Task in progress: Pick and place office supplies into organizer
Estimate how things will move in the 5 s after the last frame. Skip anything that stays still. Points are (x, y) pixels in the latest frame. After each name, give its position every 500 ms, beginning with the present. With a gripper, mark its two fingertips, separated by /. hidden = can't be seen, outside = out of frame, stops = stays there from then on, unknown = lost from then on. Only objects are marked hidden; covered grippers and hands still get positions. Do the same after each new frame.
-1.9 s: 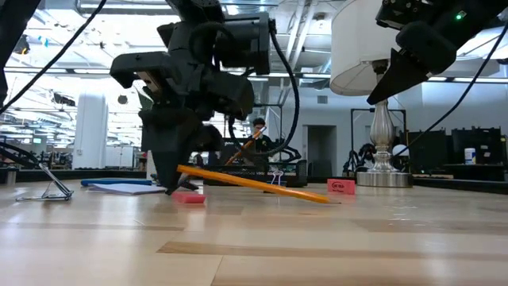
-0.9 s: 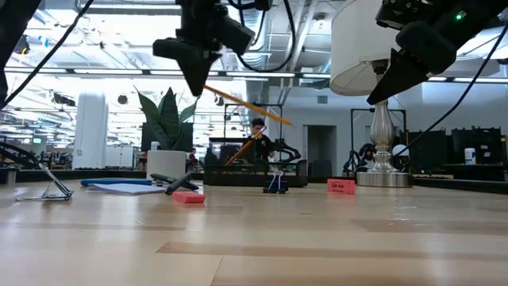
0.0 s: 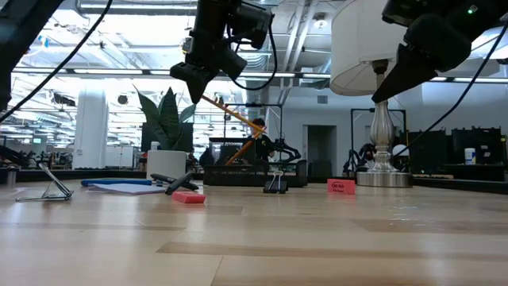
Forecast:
orange pencil: (231, 113) (226, 93) (221, 98) (217, 104) (214, 110) (211, 118) (211, 127) (211, 136) (215, 140) (219, 144) (221, 146)
robot's left gripper: (193, 102)/(193, 102) (189, 85)/(189, 86) (185, 89)/(185, 89) (173, 100)/(173, 100) (174, 98)/(173, 98) (180, 105)/(180, 105) (181, 112)/(181, 112) (186, 110)/(184, 111) (190, 111)/(188, 112) (196, 108)/(186, 113) (196, 73)/(190, 80)
robot's right gripper: (374, 101)/(374, 101) (382, 103)/(383, 103) (383, 102)/(384, 103) (388, 121)/(389, 120) (386, 128)/(387, 127) stops

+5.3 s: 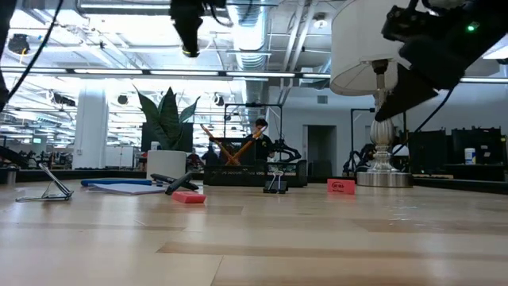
robot's left gripper: (194, 53)/(194, 56) outside outside outside outside outside outside (129, 12)/(117, 13) (141, 59)/(127, 62) (151, 87)/(141, 87) (157, 98)/(146, 97)
robot's right gripper: (376, 120)/(377, 119) (327, 69)/(331, 72) (276, 51)/(281, 56) (209, 64)/(216, 68) (196, 87)/(208, 92) (226, 82)/(246, 87) (290, 68)/(305, 66) (338, 50)/(346, 45) (343, 59)/(348, 50) (370, 53)/(372, 52) (399, 41)/(400, 43)

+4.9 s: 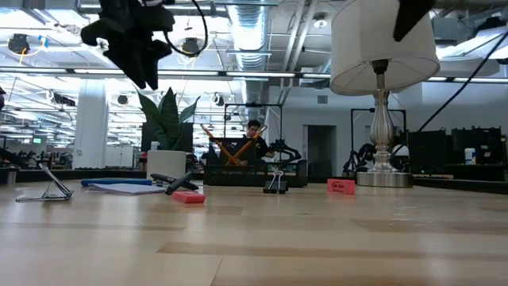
robot's left gripper: (157, 91)/(146, 90) (153, 131)/(139, 131) (167, 134)/(154, 136) (166, 147)/(151, 149) (167, 150)/(153, 152) (168, 150)/(153, 152) (166, 155)/(152, 157) (166, 162)/(151, 163) stops
robot's right gripper: (396, 38)/(397, 41) (403, 67)/(404, 67) (401, 81)/(401, 80) (399, 80)/(400, 79) stops

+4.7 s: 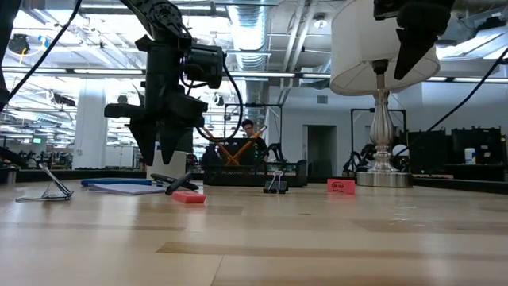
robot's left gripper: (165, 165)/(149, 166) (162, 172)/(146, 173) (161, 177)/(145, 178) (162, 176)/(146, 178) (163, 176)/(147, 178) (162, 184)/(146, 187) (163, 184)/(147, 187) (161, 185)/(152, 186) (160, 185)/(158, 186) (160, 184)/(158, 184) (159, 180)/(157, 181)
robot's right gripper: (396, 79)/(397, 79) (396, 79)/(397, 79) (395, 79)/(396, 79) (395, 79)/(396, 79) (395, 79)/(396, 79) (395, 79)/(396, 79) (395, 79)/(396, 79) (395, 79)/(396, 79) (395, 90)/(394, 88) stops

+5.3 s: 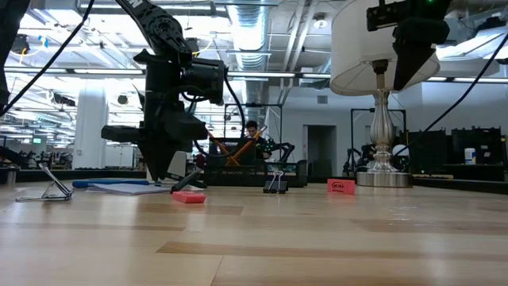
black pen: (180, 179) (180, 179) (178, 179) (176, 178) (173, 177) (169, 175) (159, 170) (149, 166) (178, 133) (213, 98) (216, 114)
black marker: (186, 181) (186, 181) (185, 182) (184, 182) (183, 181) (183, 181) (191, 183) (198, 185) stops
robot's left gripper: (159, 180)/(157, 180) (159, 180)/(157, 180) (156, 180)/(154, 180) (155, 179)/(153, 179) (150, 177)/(148, 177) (148, 171)/(146, 172) (142, 164)/(140, 164) (129, 153)/(127, 153) (158, 119)/(156, 120) (197, 89)/(196, 90) (203, 112)/(201, 113)

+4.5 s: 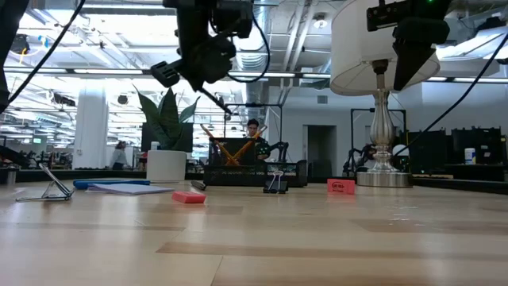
black pen: (213, 98) (216, 114) (220, 129) (217, 112) (229, 107) (227, 116) (229, 129) (231, 142) (233, 152) stops
robot's left gripper: (197, 89)/(196, 90) (203, 112)/(201, 113) (205, 113)/(204, 113) (204, 98)/(203, 99) (212, 97)/(211, 97) (211, 104)/(209, 104) (210, 103)/(206, 105) (210, 98)/(206, 101) (192, 73)/(190, 75) outside outside
robot's right gripper: (396, 90)/(396, 88) (399, 88)/(398, 86) (401, 86)/(398, 84) (401, 86)/(399, 85) (401, 86)/(399, 85) (401, 86)/(399, 85) (401, 86)/(399, 85) (401, 86)/(399, 85) (387, 82)/(387, 82) (334, 53)/(341, 55) (281, 66)/(297, 67)

